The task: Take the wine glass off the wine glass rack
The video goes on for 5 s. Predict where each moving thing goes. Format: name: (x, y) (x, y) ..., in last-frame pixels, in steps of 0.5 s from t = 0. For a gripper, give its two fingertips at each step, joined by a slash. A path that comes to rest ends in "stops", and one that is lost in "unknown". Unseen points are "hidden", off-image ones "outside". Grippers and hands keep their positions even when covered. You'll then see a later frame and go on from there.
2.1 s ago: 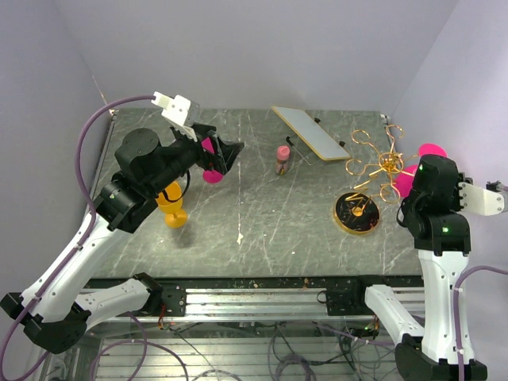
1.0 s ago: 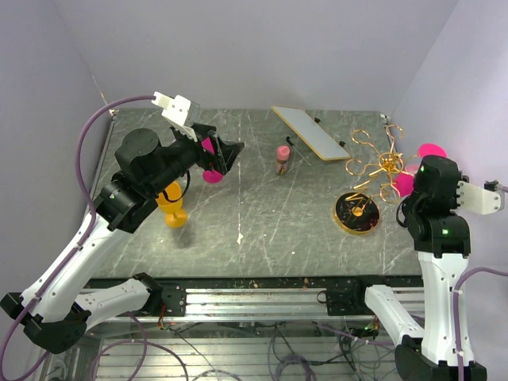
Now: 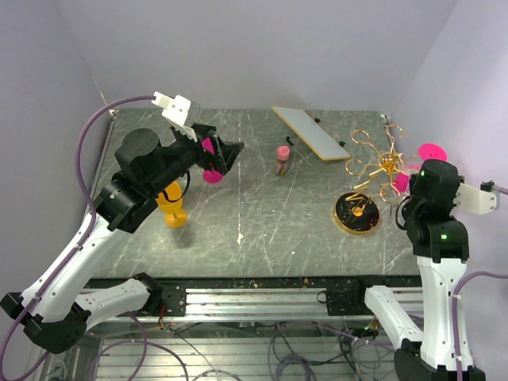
clear wine glass: (402, 191) (399, 199) (399, 207) (398, 216) (387, 220) (365, 207) (348, 185) (338, 170) (337, 171) (334, 172) (323, 172)
robot's left gripper: (216, 128)/(243, 143) (216, 128)/(243, 143) (218, 129)/(244, 143) (220, 130)/(246, 144) (238, 138)/(261, 151) (239, 161)/(259, 168) (244, 169)/(261, 172) (265, 166)/(277, 165) (312, 155)/(323, 153) (324, 163)/(333, 161) (329, 161)/(330, 160)
robot's right gripper: (427, 172)/(427, 173) (423, 175)/(423, 176) (426, 186)/(426, 187) (424, 192)/(424, 193) (407, 198)/(407, 199) (379, 181)/(379, 182) (363, 157)/(363, 158) (355, 144)/(355, 145) (351, 148)/(351, 148) (350, 149)/(350, 150) (346, 155)/(347, 156)

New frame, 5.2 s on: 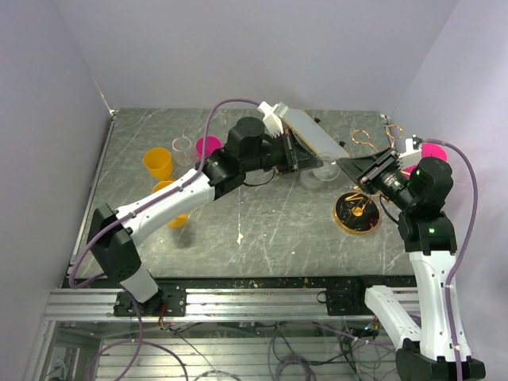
clear wine glass: (319, 172) (296, 185) (286, 182) (282, 178) (287, 173) (296, 165) (285, 161) (282, 165) (282, 172) (279, 180) (262, 188)
robot's left gripper: (323, 165)/(323, 165) (293, 185)/(293, 185) (289, 182)/(289, 182) (282, 181)/(282, 181) (272, 178)/(285, 184) (245, 160)/(262, 170) (239, 150)/(245, 158) (248, 165)/(243, 172) (251, 169)/(244, 174) (256, 182)/(256, 182) (241, 194)/(241, 194)
robot's right gripper: (339, 160)/(341, 163) (317, 179)/(323, 175) (288, 199)/(288, 191) (283, 190)/(284, 186) (288, 184)/(288, 184) (315, 177)/(315, 177) (328, 174)/(327, 174) (332, 176)/(331, 176) (334, 178)/(333, 178) (337, 182)/(333, 182) (341, 160)/(338, 152)

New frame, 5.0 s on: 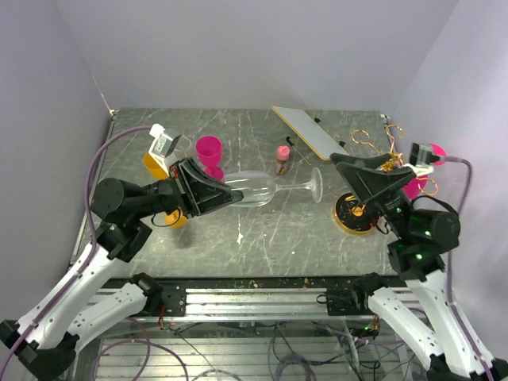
clear wine glass: (264, 188) (230, 190) (205, 192) (201, 190) (201, 190) (202, 190) (202, 190) (202, 190) (202, 190) hidden (202, 190)
robot's left gripper: (242, 193)/(242, 193) (227, 187)/(227, 187) (215, 193)/(215, 193) (211, 192)/(212, 192) (199, 180)/(214, 182) (198, 132)/(227, 134) (196, 115)/(225, 120) (193, 120)/(222, 124) (226, 136)/(254, 146) (240, 157)/(271, 171) (228, 154)/(261, 167)
robot's right gripper: (339, 161)/(332, 153) (350, 158)/(368, 154) (359, 164)/(381, 161) (372, 167)/(394, 165) (372, 165)/(396, 165) (380, 161)/(410, 167) (364, 154)/(396, 163) (343, 115)/(372, 127) (420, 115)/(438, 140) (428, 140)/(443, 167) (437, 149)/(450, 174)

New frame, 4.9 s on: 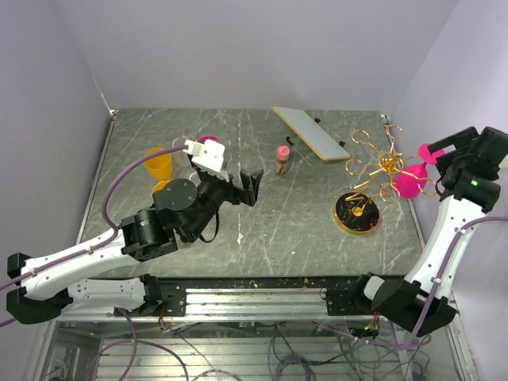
pink wine glass: (418, 171) (418, 171) (420, 174) (421, 176) (424, 181) (416, 180) (410, 183) (426, 183) (442, 183) (463, 144) (423, 129)
robot's left gripper: (230, 156)/(262, 169) (227, 154)/(260, 167) (228, 154)/(261, 167) (228, 154)/(261, 167) (228, 154)/(261, 167) (228, 154)/(261, 167) (227, 154)/(260, 167) (227, 154)/(260, 167) (227, 154)/(260, 167) (213, 146)/(247, 156) (206, 139)/(240, 148)
robot's right gripper: (435, 147)/(449, 174) (435, 151)/(443, 167) (436, 156)/(438, 162) (435, 155)/(436, 158) (435, 157)/(435, 158) (429, 157)/(429, 158) (428, 162)/(428, 163) (437, 165)/(437, 165) (458, 159)/(458, 160) (467, 135)/(467, 135) (414, 138)/(414, 138)

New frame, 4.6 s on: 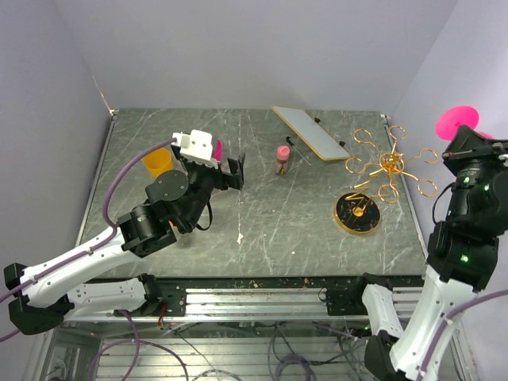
pink wine glass: (468, 133) (406, 128) (371, 135) (336, 142) (311, 149) (308, 159) (287, 171) (247, 208) (230, 215) (216, 219) (205, 222)
robot's left gripper: (208, 143)/(243, 152) (209, 139)/(242, 149) (242, 149)/(268, 158) (242, 135)/(250, 137) (265, 149)/(256, 151) (282, 163)/(275, 165) (271, 176)/(271, 176) (247, 205)/(247, 205) (225, 214)/(225, 214) (214, 222)/(216, 222) (204, 220)/(223, 224)
robot's right gripper: (464, 125)/(464, 126) (390, 153)/(390, 152) (344, 170)/(344, 170) (355, 159)/(354, 158) (358, 156)/(357, 156) (355, 161)/(354, 161) (337, 154)/(328, 157) (319, 156)/(336, 159) (334, 153)/(362, 150) (343, 157)/(373, 154) (343, 160)/(374, 157)

